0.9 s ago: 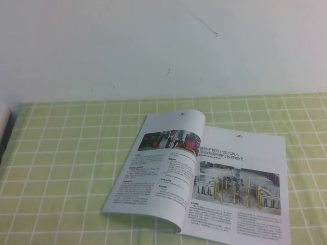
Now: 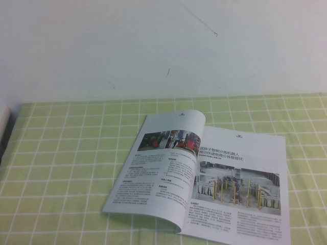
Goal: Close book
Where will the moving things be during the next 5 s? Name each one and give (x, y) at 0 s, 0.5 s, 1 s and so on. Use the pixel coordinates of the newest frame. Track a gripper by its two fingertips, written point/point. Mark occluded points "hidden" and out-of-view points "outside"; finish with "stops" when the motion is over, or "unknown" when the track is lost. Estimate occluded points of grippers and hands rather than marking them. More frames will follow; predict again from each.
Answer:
white magazine: (198, 177) (198, 177) (198, 177) (198, 177) (198, 177) (198, 177) (198, 177) (198, 177) (198, 177) (201, 177) (216, 179)
left gripper: outside outside outside outside outside outside (7, 197)/(9, 207) (66, 161)/(66, 171) (112, 144)/(111, 153) (138, 154)/(136, 162) (178, 167)/(176, 175)
right gripper: outside outside outside outside outside outside outside outside (279, 186)/(283, 195) (270, 208)/(275, 216) (270, 207)/(275, 215)

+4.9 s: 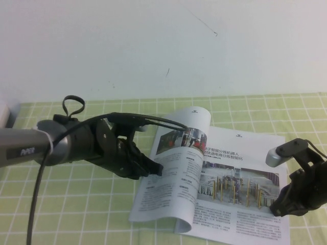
white magazine: (212, 178) (234, 181) stops
left gripper: (163, 166)/(161, 175) (237, 167)/(234, 177) (167, 122)/(162, 132) (91, 139)/(87, 150) (50, 161)/(55, 166) (44, 166)/(51, 169) (18, 184)/(22, 188) outside outside outside outside

